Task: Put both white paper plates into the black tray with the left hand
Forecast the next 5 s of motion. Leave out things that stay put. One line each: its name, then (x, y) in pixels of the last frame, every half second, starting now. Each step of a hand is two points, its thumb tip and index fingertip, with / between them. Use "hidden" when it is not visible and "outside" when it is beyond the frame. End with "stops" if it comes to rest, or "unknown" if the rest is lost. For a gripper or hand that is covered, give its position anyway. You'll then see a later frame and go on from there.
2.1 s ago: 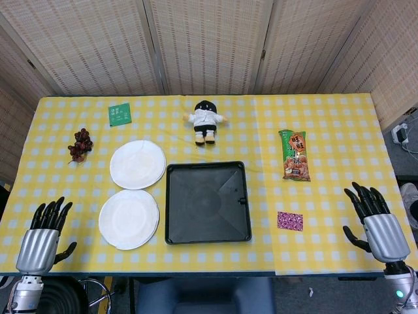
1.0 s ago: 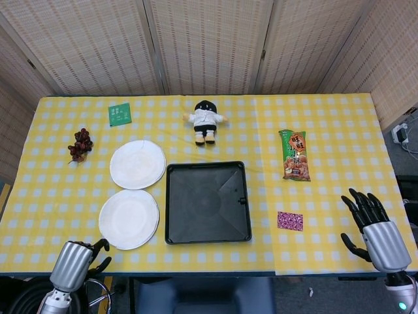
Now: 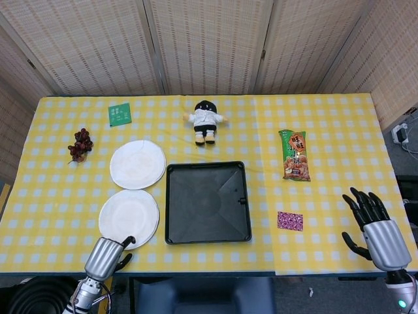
white paper plate: (129, 219) (129, 219) (129, 217) (127, 211) (114, 200) (125, 198) (152, 201) (179, 202) (197, 203) (209, 202) (213, 204)
left robot hand: (131, 254)/(134, 242) (134, 249)/(137, 238) (133, 245)/(135, 235) (126, 237)/(127, 231) (106, 221)/(107, 215) (113, 220)/(114, 215) (139, 223)/(139, 217) (165, 222)/(167, 215) (182, 221)/(186, 215) (195, 223)/(199, 216) (187, 223)/(199, 202)
right robot hand: (343, 233)/(343, 195) (344, 232)/(345, 194) (346, 231)/(346, 193) (345, 231)/(346, 194) (343, 234)/(344, 196) (344, 235)/(346, 197) (343, 236)/(343, 197) (344, 233)/(344, 195) (354, 231)/(357, 193) (366, 232)/(373, 193) (367, 233)/(373, 194)

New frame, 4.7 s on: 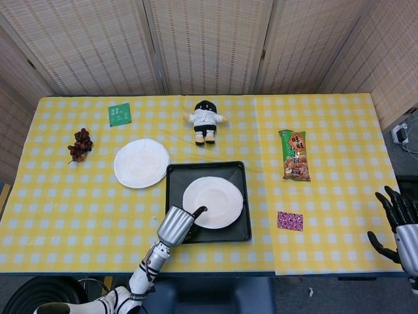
white paper plate: (142, 164) (142, 164) (142, 164) (142, 164) (142, 164) (142, 164) (142, 164) (142, 164) (142, 163) (137, 155) (148, 159)
left robot hand: (199, 224)/(206, 209) (180, 223)/(193, 197) (162, 213)/(173, 190) (149, 199)/(153, 188) (144, 193)/(147, 183) (140, 188)/(142, 179) (138, 186)/(139, 178) (137, 186)/(137, 179) (138, 185)/(138, 178) (132, 181)/(131, 174) (139, 187)/(138, 182)
right robot hand: (368, 232)/(376, 193) (365, 234)/(371, 195) (361, 236)/(366, 197) (359, 237)/(363, 198) (360, 236)/(364, 197) (361, 234)/(365, 195) (361, 233)/(365, 194) (361, 232)/(365, 194) (360, 233)/(364, 194) (356, 237)/(358, 198) (349, 241)/(349, 203)

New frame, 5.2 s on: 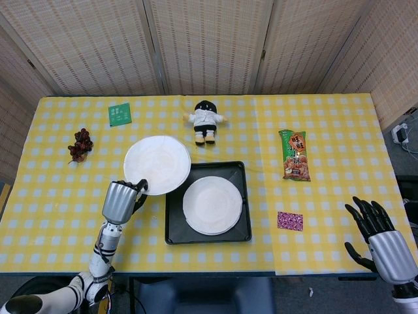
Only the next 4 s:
white paper plate: (157, 166) (196, 190) (215, 200) (213, 199) (215, 204) stops
left robot hand: (146, 194)/(146, 188) (180, 216)/(183, 210) (199, 223)/(202, 216) (200, 222)/(204, 213) (204, 228)/(211, 216) (204, 231)/(217, 210) (181, 233)/(193, 206) (107, 234)/(106, 197) (71, 240)/(63, 198)
right robot hand: (346, 243)/(346, 205) (350, 245)/(351, 206) (354, 245)/(356, 206) (356, 245)/(360, 206) (353, 248)/(355, 209) (354, 249)/(356, 209) (351, 248)/(352, 209) (347, 244)/(347, 206) (345, 243)/(344, 205)

